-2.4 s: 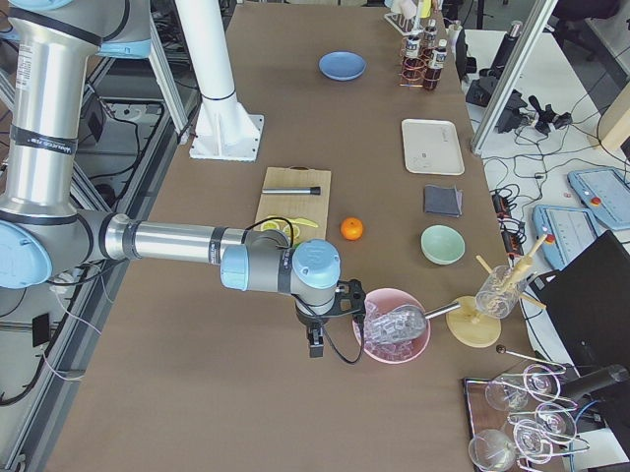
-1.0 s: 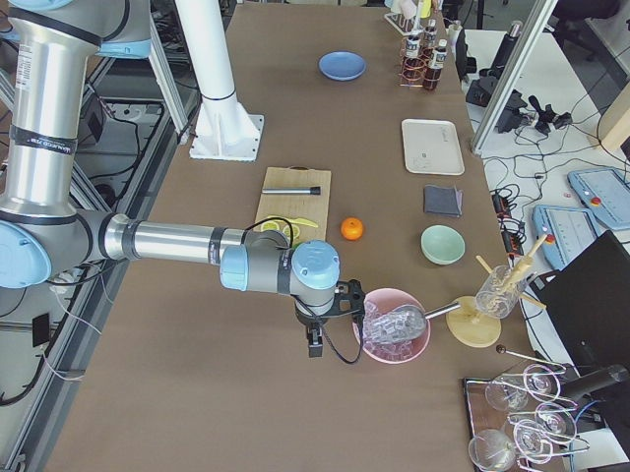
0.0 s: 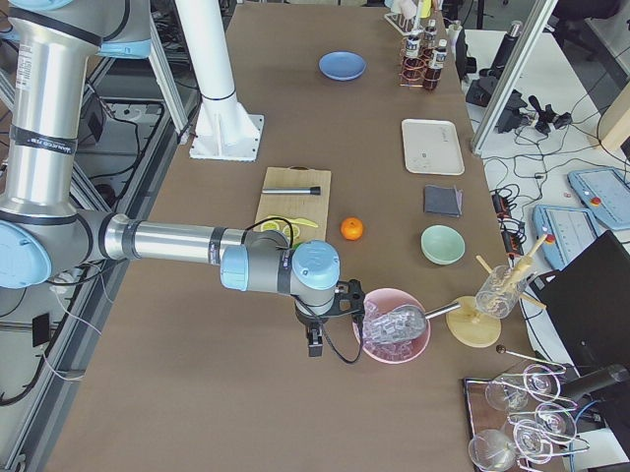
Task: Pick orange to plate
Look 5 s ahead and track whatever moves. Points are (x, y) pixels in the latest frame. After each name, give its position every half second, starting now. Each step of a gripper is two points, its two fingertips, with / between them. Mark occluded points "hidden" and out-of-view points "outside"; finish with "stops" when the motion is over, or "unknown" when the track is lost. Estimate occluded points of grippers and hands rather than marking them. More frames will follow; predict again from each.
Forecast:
blue plate: (343, 66) (343, 66) (343, 66) (343, 66) (343, 66) (343, 66) (342, 66) (342, 67) (344, 69) (348, 71) (344, 88)
robot's left gripper: outside/(343, 2) outside/(343, 2) outside/(343, 2) (349, 4)/(345, 12) (348, 22)/(345, 28) (347, 39)/(344, 46) (347, 49)/(344, 56) (345, 57)/(342, 63) (342, 62)/(342, 63) (349, 62)/(349, 62) (344, 77)/(344, 78)

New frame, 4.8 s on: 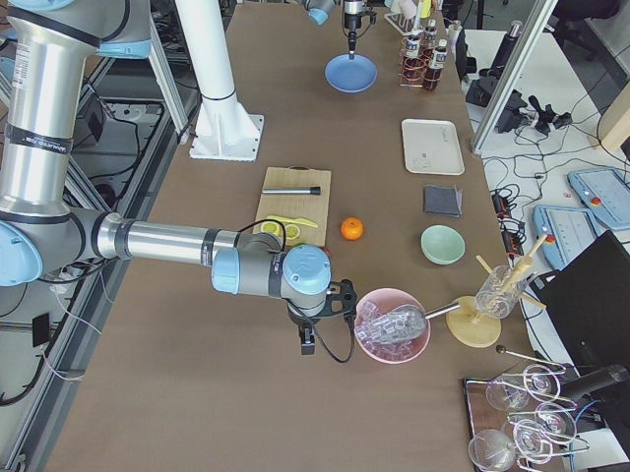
blue plate: (350, 73) (337, 104) (328, 128) (325, 137) stops
orange fruit: (351, 228) (351, 228) (351, 228) (351, 228) (351, 228) (351, 228) (351, 228) (351, 228) (351, 228) (354, 220) (358, 210)
robot's left gripper: (348, 64)/(348, 65) (333, 96)/(333, 96) (322, 117)/(322, 117) (324, 123)/(324, 124) (327, 116)/(327, 121) (329, 103)/(330, 110) (332, 101)/(333, 108) (333, 100)/(334, 108) (333, 100)/(334, 108) (333, 100)/(334, 107) (336, 95)/(337, 103)
robot's right gripper: (304, 309)/(307, 344) (310, 297)/(316, 331) (313, 285)/(323, 316) (316, 278)/(327, 309) (326, 266)/(336, 296) (338, 233)/(345, 260) (342, 213)/(347, 237) (344, 216)/(350, 237) (345, 218)/(351, 239) (347, 220)/(353, 240) (354, 212)/(359, 229)

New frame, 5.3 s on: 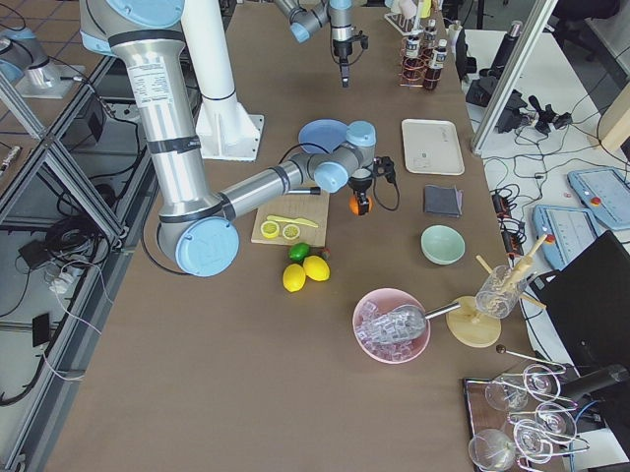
orange fruit: (360, 204) (340, 167) (332, 155) (324, 146) (318, 138) stops
robot's left gripper: (345, 78)/(346, 84) (356, 54)/(354, 62) (358, 50)/(355, 58) (358, 47)/(355, 56) (358, 47)/(355, 55) (357, 47)/(354, 55) (357, 46)/(355, 55) (362, 26)/(362, 31) (360, 9)/(358, 15) outside/(355, 4) outside/(353, 1)
robot's right gripper: (354, 189)/(359, 205) (327, 145)/(328, 160) (314, 129)/(315, 143) (316, 131)/(316, 144) (317, 134)/(317, 146) (317, 134)/(317, 147) (320, 129)/(320, 145) (343, 140)/(345, 159) (354, 189)/(360, 212) (346, 261)/(355, 291) (332, 311)/(343, 345)

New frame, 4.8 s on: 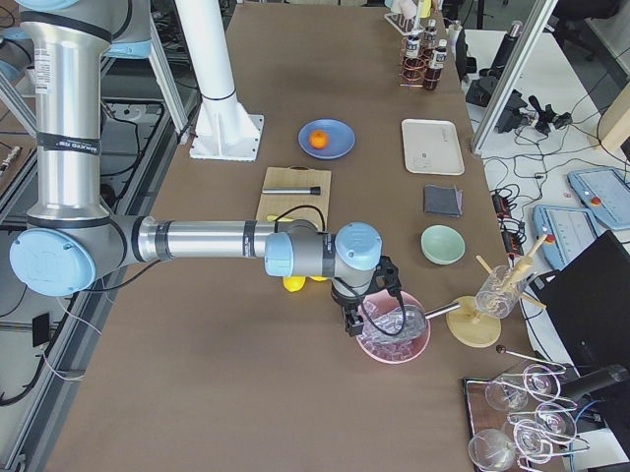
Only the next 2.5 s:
robot's right gripper: (338, 295)/(349, 328) (329, 317)/(339, 353) (323, 322)/(332, 358) (320, 323)/(329, 359) (330, 319)/(340, 355) (330, 317)/(340, 352)

